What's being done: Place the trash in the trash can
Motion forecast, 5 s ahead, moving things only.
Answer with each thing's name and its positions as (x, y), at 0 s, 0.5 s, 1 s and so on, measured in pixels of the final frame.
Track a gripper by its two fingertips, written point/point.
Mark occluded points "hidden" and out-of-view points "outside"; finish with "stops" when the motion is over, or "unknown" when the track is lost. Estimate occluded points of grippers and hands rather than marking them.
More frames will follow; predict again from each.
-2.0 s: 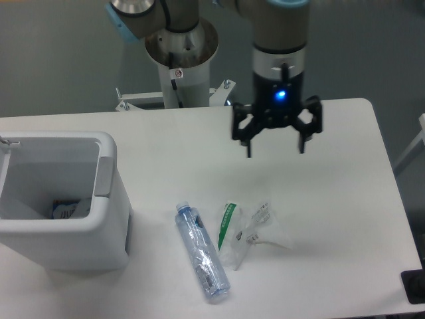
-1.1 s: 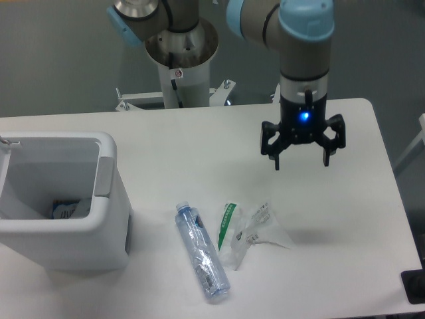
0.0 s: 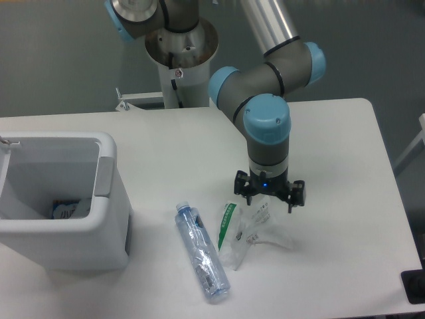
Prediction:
clear plastic wrapper with green stripe: (251, 235) (251, 235) (255, 240) (259, 244) (248, 237) (216, 213) (184, 190) (90, 170) (53, 170) (33, 174) (33, 190)
gripper: (290, 208)/(253, 201) (268, 214)/(234, 201) (262, 218)/(236, 208) (252, 216)/(252, 216) (277, 217)/(277, 217) (262, 197)/(262, 197) (190, 140)/(190, 140) (95, 130)/(95, 130) (42, 124)/(42, 124) (32, 143)/(32, 143) (42, 165)/(41, 163)

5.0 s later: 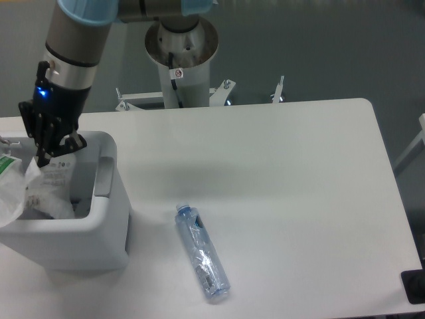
clear plastic wrapper with green stripe: (33, 190) (52, 195) (63, 192) (68, 191) stops
clear blue plastic bottle: (203, 253) (203, 253) (203, 253) (203, 253) (203, 253) (203, 253) (203, 253) (203, 253) (208, 250) (211, 248) (213, 236)
gripper: (42, 165)/(41, 163) (83, 173)/(42, 147) (166, 152)/(113, 138) (233, 208)/(188, 204) (251, 247)/(213, 252) (242, 273)/(205, 280) (236, 279)/(200, 287) (235, 280)/(199, 288) (228, 282)/(204, 287) (228, 282)/(205, 287) (241, 277)/(215, 282)

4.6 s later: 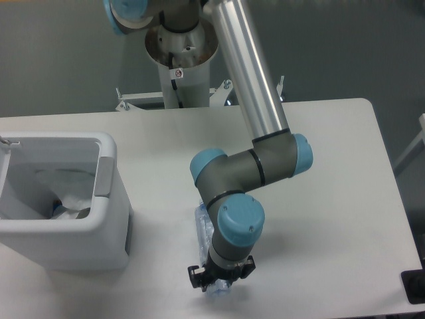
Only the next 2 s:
clear blue plastic bottle: (211, 247) (214, 233) (217, 219) (129, 180) (35, 181)
gripper: (228, 282)/(205, 287) (255, 271)/(226, 277) (243, 233)/(201, 240) (147, 174)/(94, 175) (27, 190)/outside

